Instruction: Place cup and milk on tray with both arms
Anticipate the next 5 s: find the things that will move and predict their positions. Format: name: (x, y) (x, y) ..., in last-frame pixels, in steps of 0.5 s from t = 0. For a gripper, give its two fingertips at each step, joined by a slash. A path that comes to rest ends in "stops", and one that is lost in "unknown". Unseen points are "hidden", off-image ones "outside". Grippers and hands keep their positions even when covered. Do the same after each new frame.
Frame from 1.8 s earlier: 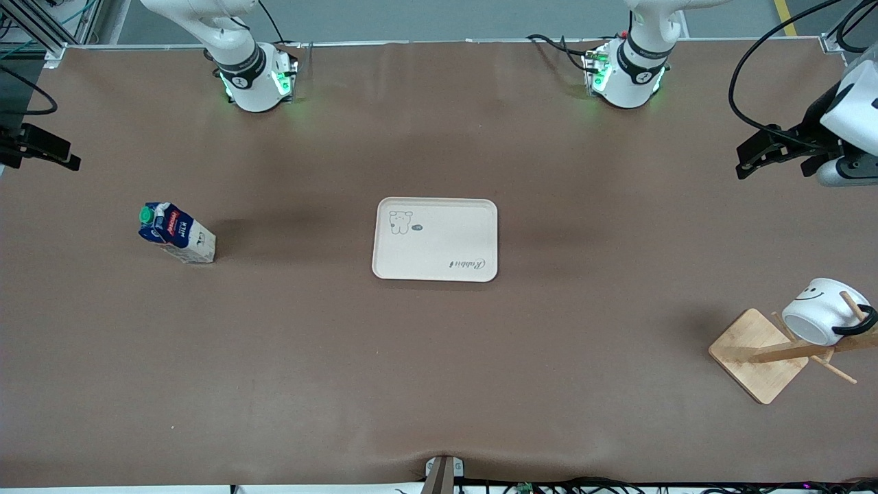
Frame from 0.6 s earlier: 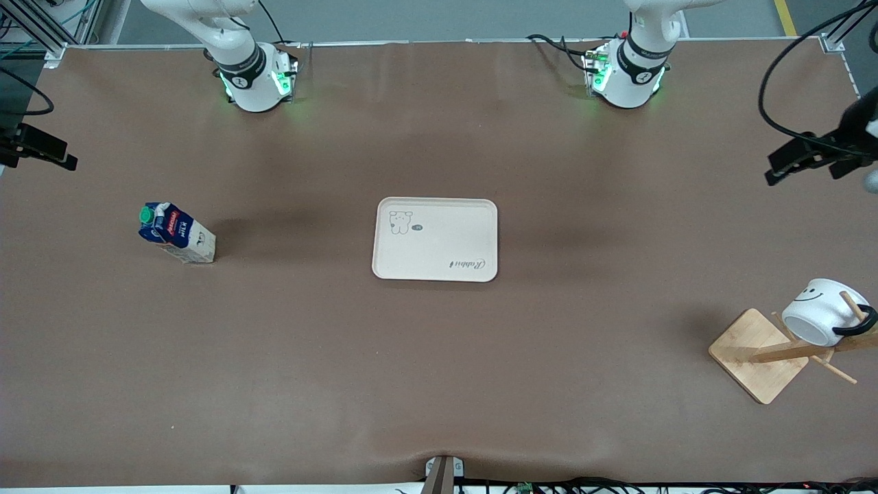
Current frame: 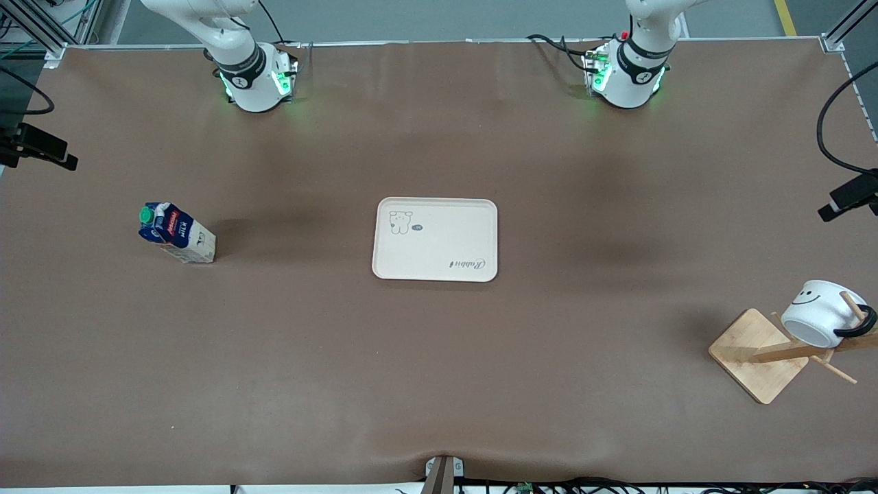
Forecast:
white smiley mug: (826, 312) (826, 312) (826, 312) (826, 312) (826, 316) (822, 310) (819, 305) (782, 284) (743, 271) (683, 261) hidden
robot's left gripper: (824, 217)/(871, 211) (835, 242)/(877, 243) (837, 266)/(875, 270) (826, 294)/(861, 296) (819, 308)/(841, 309) (813, 313)/(817, 314) (796, 299)/(798, 299) (762, 276)/(764, 276) (726, 268)/(728, 268) (663, 254)/(665, 254) (586, 248)/(588, 247)
robot's right gripper: (19, 162)/(74, 165) (18, 162)/(73, 165) (17, 162)/(72, 165) (16, 161)/(71, 165) (15, 161)/(70, 165) (14, 161)/(69, 165) (12, 162)/(67, 166) (13, 174)/(68, 178) (26, 196)/(80, 198) (31, 200)/(85, 202) (69, 224)/(117, 226)

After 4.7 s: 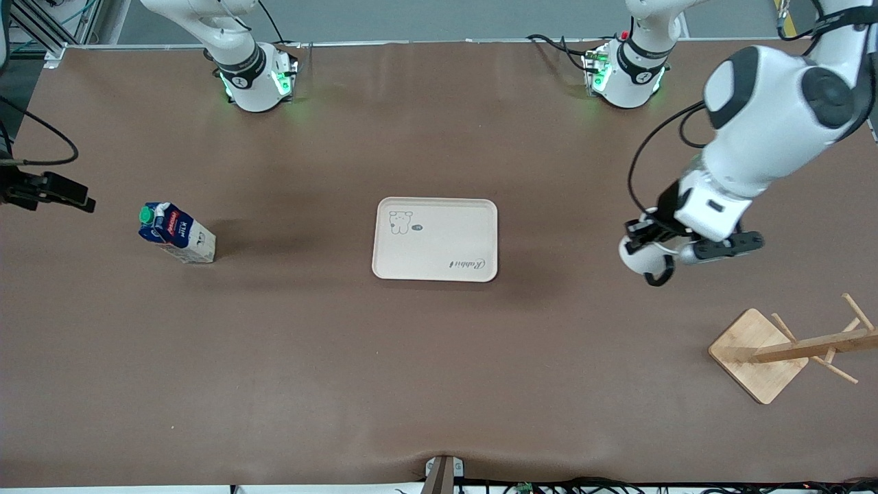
white smiley mug: (650, 255) hidden hidden hidden hidden hidden hidden hidden hidden hidden (475, 225)
blue and white milk carton: (177, 233) (177, 233) (177, 233) (177, 233) (177, 233) (177, 233) (178, 233) (201, 233) (253, 232) (306, 231) (350, 230)
robot's left gripper: (629, 250)/(632, 249) (561, 250)/(564, 249) (517, 247)/(519, 246) (488, 239)/(490, 238) (469, 233)/(471, 232) (460, 234)/(462, 232) (459, 235)/(461, 233) (452, 243)/(467, 230) (464, 261)/(491, 234) (550, 278)/(580, 247) (646, 269)/(685, 240)
robot's right gripper: (38, 205)/(91, 207) (76, 227)/(124, 229) (104, 220)/(148, 222) (128, 211)/(168, 214) (120, 212)/(161, 215) (132, 212)/(170, 216) (142, 212)/(167, 214) (141, 211)/(162, 213) (131, 202)/(156, 200) (242, 210)/(267, 210) (337, 211)/(361, 211)

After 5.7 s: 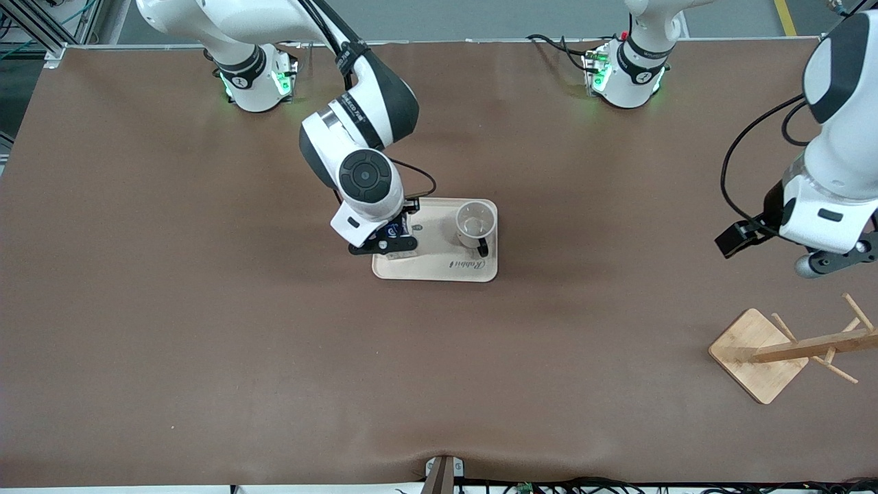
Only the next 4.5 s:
robot's left gripper: (725, 252)/(776, 233) (739, 232)/(794, 213) (741, 222)/(797, 205) (762, 196)/(826, 185) (737, 170)/(795, 163) (734, 159)/(793, 154) stops
robot's right gripper: (376, 214)/(397, 212) (381, 210)/(403, 209) (371, 210)/(411, 210) (371, 212)/(412, 212) (328, 222)/(374, 226) (178, 227)/(229, 238) (69, 218)/(120, 228) (20, 202)/(74, 205) (22, 175)/(78, 176) (17, 178)/(74, 180)

